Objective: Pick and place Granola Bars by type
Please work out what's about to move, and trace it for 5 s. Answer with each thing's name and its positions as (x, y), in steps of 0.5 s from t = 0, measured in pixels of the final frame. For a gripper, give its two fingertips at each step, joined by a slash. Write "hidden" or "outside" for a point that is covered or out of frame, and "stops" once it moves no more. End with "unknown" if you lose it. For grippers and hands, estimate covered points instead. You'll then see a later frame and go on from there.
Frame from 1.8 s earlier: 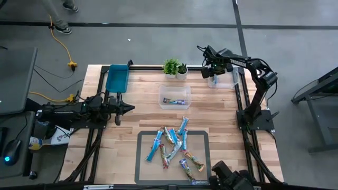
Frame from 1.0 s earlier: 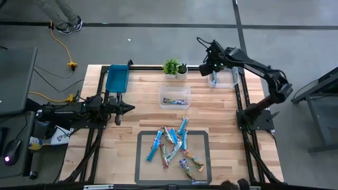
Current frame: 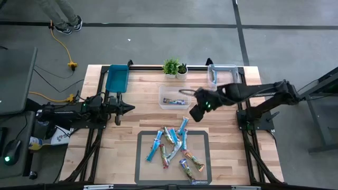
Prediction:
light blue granola bar: (184, 140) (184, 140) (184, 140) (184, 140) (184, 140) (184, 140) (183, 140) (182, 137) (180, 130) (179, 123) (182, 105)
robot's right gripper: (191, 113)/(195, 109) (189, 130)/(194, 128) (187, 134)/(192, 132) (183, 136)/(190, 134) (181, 137)/(188, 135) (180, 138)/(186, 136) (182, 137)/(185, 136) (183, 138)/(184, 137) (183, 137)/(184, 137) (177, 124)/(178, 124) (178, 101)/(179, 101)

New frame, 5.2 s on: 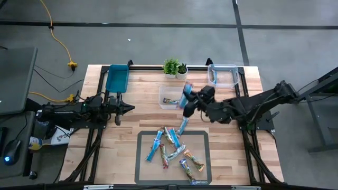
light blue granola bar: (185, 96) (193, 70) hidden (219, 70) (219, 71) (217, 75) (216, 76) (213, 78) stops
robot's right gripper: (184, 90)/(185, 89) (192, 68)/(193, 67) (211, 62)/(212, 62) (224, 58)/(226, 58) (220, 64)/(221, 63) (217, 71)/(218, 70) (214, 73)/(216, 72) (213, 74)/(217, 72) (213, 65)/(217, 63) (195, 64)/(198, 62) (180, 88)/(181, 85)

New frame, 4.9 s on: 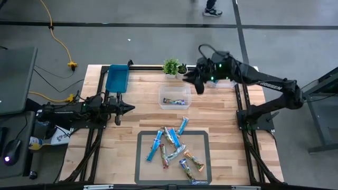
robot's right gripper: (182, 81)/(183, 77) (178, 117)/(179, 113) (177, 150)/(178, 145) (179, 162)/(182, 158) (183, 171)/(186, 168) (177, 188)/(180, 184) (183, 186)/(187, 182) (180, 176)/(186, 172) (182, 170)/(188, 165) stops

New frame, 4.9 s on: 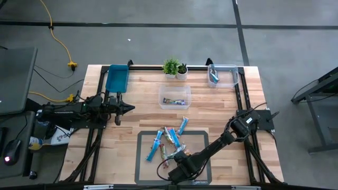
dark blue printed granola bar: (188, 172) (188, 172) hidden hidden (158, 130) hidden hidden hidden (173, 92) stops
robot's right gripper: (183, 172)/(189, 168) (185, 170)/(188, 169) (182, 167)/(184, 166) (170, 153)/(172, 152) (154, 125)/(155, 123) (156, 96)/(157, 95) (169, 83)/(169, 81) (172, 84)/(171, 82) (172, 96)/(171, 94) stops

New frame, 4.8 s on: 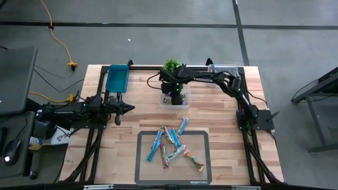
robot's right gripper: (173, 97)/(172, 95) (172, 98)/(172, 97) (172, 100)/(172, 96) (167, 104)/(166, 100) (160, 128)/(157, 123) (155, 145)/(151, 139) (158, 153)/(153, 148) (161, 159)/(155, 155) (157, 161)/(150, 157) (154, 153)/(148, 149) (154, 156)/(148, 151)

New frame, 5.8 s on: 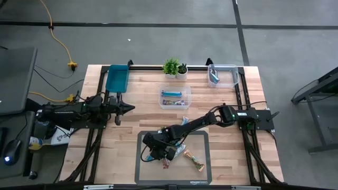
bright blue granola bar: (154, 151) (154, 151) (153, 151) (144, 153) (134, 153) (138, 126) (145, 93) (170, 86) (190, 82) (187, 89) (178, 105)
robot's right gripper: (155, 155)/(151, 152) (155, 154)/(152, 152) (152, 155)/(151, 153) (143, 157)/(142, 155) (133, 157)/(132, 156) (132, 134)/(132, 133) (145, 96)/(145, 95) (182, 82)/(182, 80) (192, 84)/(192, 83) (188, 90)/(188, 90) (175, 110)/(175, 109)

